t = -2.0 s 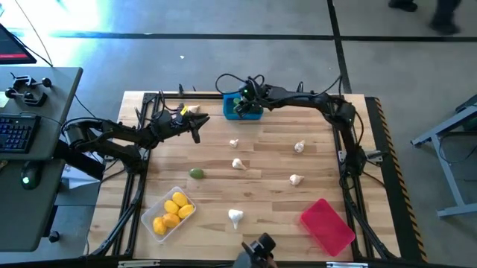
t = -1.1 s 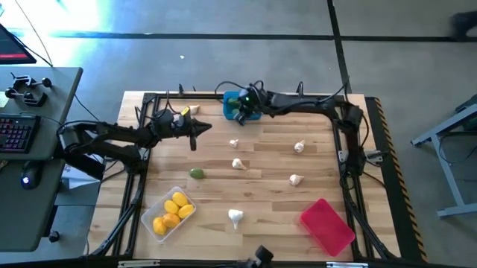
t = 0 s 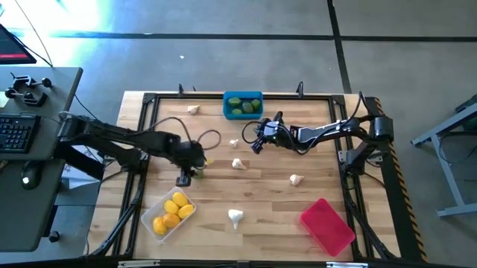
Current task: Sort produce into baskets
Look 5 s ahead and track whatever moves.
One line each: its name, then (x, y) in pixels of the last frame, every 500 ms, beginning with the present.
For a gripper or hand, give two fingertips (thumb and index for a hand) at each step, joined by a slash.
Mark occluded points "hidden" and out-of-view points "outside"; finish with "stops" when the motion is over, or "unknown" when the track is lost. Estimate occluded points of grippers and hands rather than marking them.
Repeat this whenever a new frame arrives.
green avocado: (197, 173) (197, 173) hidden (233, 103) (233, 104) (232, 106) stops
small white garlic bulb: (234, 143) (234, 143) (234, 143) (234, 143) (234, 143) (234, 143) (234, 143) (234, 143) (234, 143) (236, 145) (262, 168)
robot's left gripper: (198, 167)/(197, 174) (197, 166)/(194, 178) (201, 163)/(200, 171) (224, 120)/(226, 125) (235, 102)/(237, 106) (233, 99)/(236, 108) (241, 99)/(242, 103) (227, 106)/(227, 106) (211, 120)/(211, 120) (205, 125)/(205, 125) (205, 125)/(205, 125)
robot's right gripper: (254, 130)/(254, 130) (254, 130)/(254, 130) (254, 130)/(254, 130) (254, 128)/(254, 128) (255, 127)/(255, 127) (256, 126)/(256, 126) (248, 135)/(250, 132) (236, 145)/(241, 136) (232, 147)/(236, 138) (231, 144)/(231, 143) (262, 166)/(262, 166)

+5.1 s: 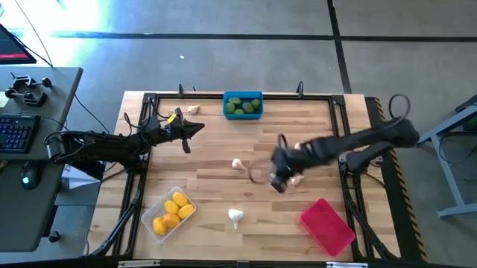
small white garlic bulb: (274, 177) (308, 203) (323, 214) (325, 216) stops
robot's right gripper: (274, 176)/(274, 176) (315, 206)/(315, 205) (321, 214)/(322, 213) (321, 214)/(326, 210) (322, 214)/(328, 210) (318, 206)/(318, 206) (308, 187)/(309, 186) (295, 183)/(297, 171) (296, 186)/(294, 175) (292, 191)/(293, 186) (313, 207)/(317, 203)

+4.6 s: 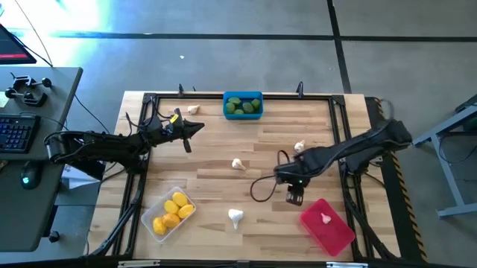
robot's left gripper: (205, 125)/(205, 125) (205, 125)/(205, 125) (205, 125)/(205, 125) (205, 125)/(205, 125) (205, 125)/(205, 125) (205, 128)/(205, 128) (207, 139)/(207, 139) stops
robot's right gripper: (293, 193)/(294, 188) (313, 210)/(317, 206) (315, 217)/(319, 213) (313, 219)/(318, 216) (315, 222)/(322, 216) (312, 209)/(312, 208) (272, 178)/(272, 178) (246, 172)/(248, 167) (235, 169)/(240, 160) (236, 171)/(238, 165) (257, 175)/(259, 171)

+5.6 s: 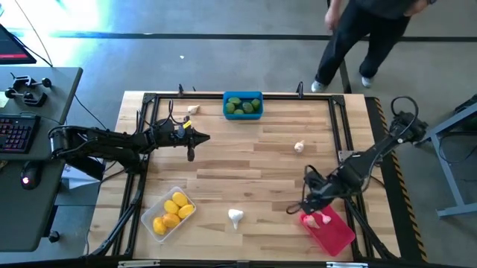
white garlic bulb: (193, 109) (193, 109) (193, 109) (193, 109) (193, 109) (193, 109) (193, 109) hidden hidden hidden (233, 146)
hand on the left: (335, 28)/(331, 31) (337, 36)/(333, 40) (353, 33)/(350, 38) outside outside outside outside outside outside outside outside
robot's left gripper: (210, 138)/(210, 138) (210, 137)/(210, 138) (210, 134)/(210, 134) (209, 126)/(209, 126) (202, 114)/(202, 114) (194, 110)/(197, 113) (190, 106)/(198, 112) (188, 107)/(196, 113) (206, 118)/(208, 121) (224, 139)/(224, 141) (236, 149)/(234, 151)
robot's right gripper: (309, 205)/(313, 202) (320, 214)/(325, 211) (319, 212)/(324, 209) (316, 213)/(325, 207) (315, 199)/(316, 198) (290, 172)/(290, 172) (281, 161)/(281, 161) (280, 160)/(280, 160) (273, 162)/(273, 162) (253, 151)/(254, 147) (248, 149)/(251, 139)

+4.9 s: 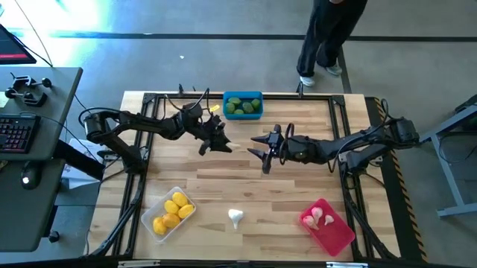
white garlic bulb: (232, 146) (239, 146) (242, 146) (246, 141) (270, 167) (299, 201) (329, 235) (326, 232) (324, 230) stops
hand on the left: outside (341, 4)/(333, 5) (343, 7)/(334, 8) (348, 11)/(339, 13) (349, 11)/(340, 13) (349, 10)/(340, 12) (349, 10)/(340, 11) (348, 10)/(339, 11) (345, 8)/(336, 9) outside outside
robot's left gripper: (233, 148)/(232, 150) (242, 148)/(240, 151) (245, 147)/(243, 150) (247, 143)/(244, 149) (245, 138)/(243, 148) (237, 133)/(235, 142) stops
robot's right gripper: (249, 149)/(252, 140) (247, 154)/(248, 143) (247, 150)/(248, 144) (249, 145)/(249, 144) (267, 150)/(267, 149) (307, 203)/(307, 203) (327, 230)/(327, 229) (322, 225)/(322, 225) (322, 230)/(325, 225) (315, 209)/(320, 203) (299, 167)/(299, 166)

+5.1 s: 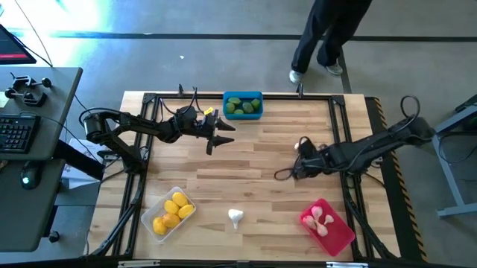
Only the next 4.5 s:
white garlic bulb: (300, 147) hidden hidden hidden hidden (291, 170) hidden hidden hidden (333, 237)
robot's left gripper: (236, 131)/(235, 140) (236, 131)/(235, 140) (236, 131)/(235, 140) (235, 131)/(234, 140) (235, 131)/(234, 140) (235, 131)/(234, 140) (235, 131)/(234, 140) (235, 132)/(234, 141) (232, 141)/(232, 142) (219, 146)/(219, 146)
robot's right gripper: (298, 161)/(299, 161) (298, 142)/(300, 142) (295, 144)/(307, 143) (292, 148)/(304, 148) (294, 147)/(299, 147) (301, 199)/(306, 196) (329, 235)/(335, 233) (338, 236)/(348, 232) (325, 214)/(326, 213) (267, 211)/(268, 208)

